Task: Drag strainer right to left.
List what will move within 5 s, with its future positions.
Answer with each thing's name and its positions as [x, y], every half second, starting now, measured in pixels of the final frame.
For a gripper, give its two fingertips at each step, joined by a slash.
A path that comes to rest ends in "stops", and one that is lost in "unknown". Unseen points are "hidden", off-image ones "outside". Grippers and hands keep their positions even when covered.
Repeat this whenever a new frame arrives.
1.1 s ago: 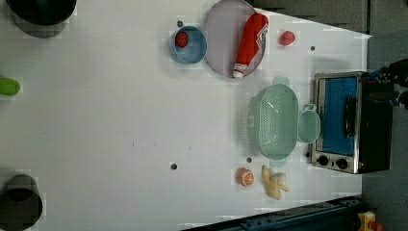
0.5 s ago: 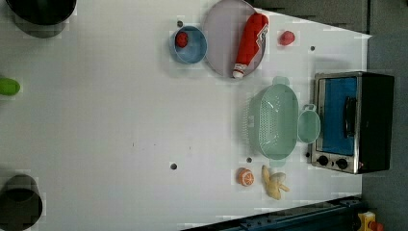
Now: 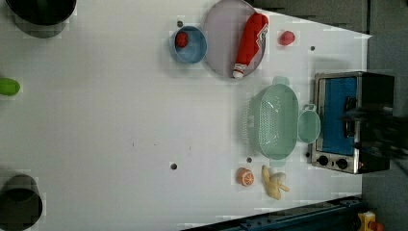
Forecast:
green oval strainer: [274, 122] [274, 122] [274, 122] [272, 122] [259, 123] [238, 124] [221, 121] [206, 127] [194, 130] [179, 128] [165, 127]
black robot gripper: [340, 117]/[354, 145] [273, 120]/[284, 144] [266, 113]/[269, 138] [258, 114]/[258, 142] [245, 114]/[245, 143] [222, 115]/[222, 145] [202, 111]/[203, 143] [184, 117]/[186, 150] [172, 117]/[173, 151] [154, 115]/[155, 150] [141, 116]/[144, 151]

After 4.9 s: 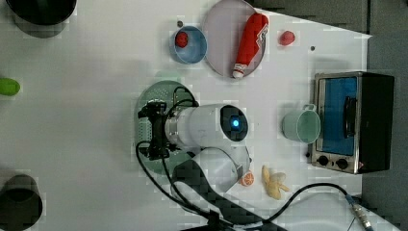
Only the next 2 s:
green oval strainer: [166, 126] [161, 130] [158, 132] stops
black robot gripper: [138, 114]/[140, 150] [149, 122]/[159, 156] [208, 98]/[222, 132] [300, 53]/[312, 90] outside

